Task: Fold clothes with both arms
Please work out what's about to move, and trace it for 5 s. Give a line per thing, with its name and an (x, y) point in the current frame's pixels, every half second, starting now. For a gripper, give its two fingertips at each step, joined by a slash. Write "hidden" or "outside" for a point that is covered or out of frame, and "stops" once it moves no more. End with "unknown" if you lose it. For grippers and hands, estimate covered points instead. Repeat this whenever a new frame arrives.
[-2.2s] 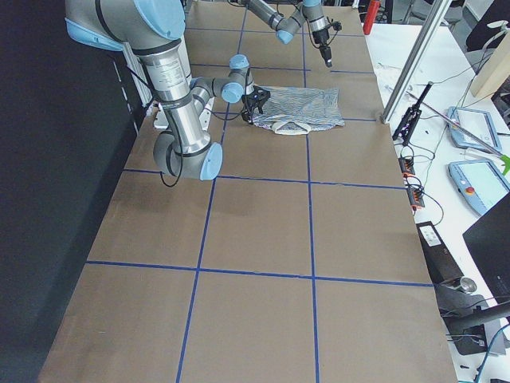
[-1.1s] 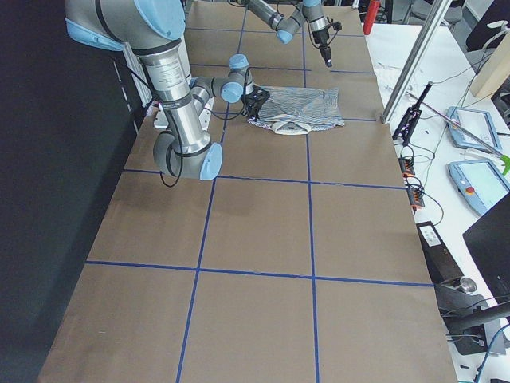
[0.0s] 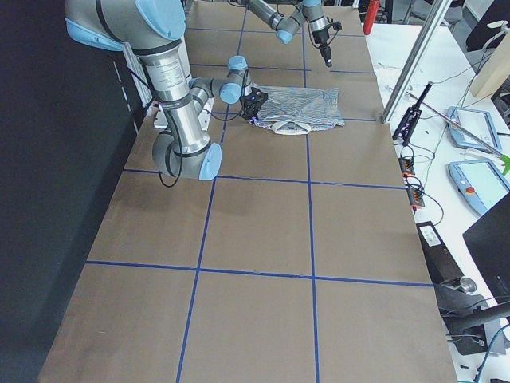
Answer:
striped shirt: (296, 109) (296, 109) (295, 109) (291, 111) (287, 112) (287, 113) (287, 113) (287, 113) (287, 113) (279, 113) (276, 113)
robot's left gripper: (327, 68)/(329, 69) (327, 68)/(329, 69) (326, 67)/(328, 68) (314, 67)/(316, 67) (275, 76)/(278, 75) (249, 84)/(252, 86) (241, 89)/(244, 91) (237, 92)/(240, 94) (239, 94)/(239, 94) (241, 84)/(241, 84) (239, 73)/(240, 73)
robot's right gripper: (257, 120)/(253, 124) (254, 121)/(254, 122) (255, 119)/(254, 119) (251, 119)/(251, 120) (244, 119)/(244, 120) (244, 120)/(244, 120) (244, 120)/(244, 120) (244, 120)/(244, 120) (244, 121)/(243, 121) (239, 118)/(238, 118) (240, 104)/(239, 104)

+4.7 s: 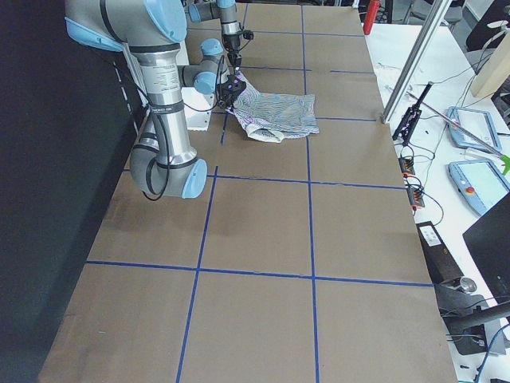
striped shirt: (273, 113) (279, 114) (285, 116) (292, 117) (297, 117) stops
robot's left gripper: (237, 76)/(237, 76) (256, 74)/(257, 74) (291, 81)/(291, 81) (320, 88)/(321, 89) (325, 77)/(327, 80) (318, 61)/(318, 62) (321, 19)/(320, 21) outside outside (295, 1)/(292, 9) (297, 5)/(292, 11)
robot's right gripper: (233, 111)/(233, 111) (257, 103)/(257, 103) (296, 112)/(296, 112) (327, 121)/(324, 124) (343, 120)/(332, 132) (339, 145)/(333, 161) (348, 187)/(349, 210) (339, 211)/(344, 238) (319, 228)/(324, 255) (310, 233)/(316, 258) (306, 235)/(313, 260)

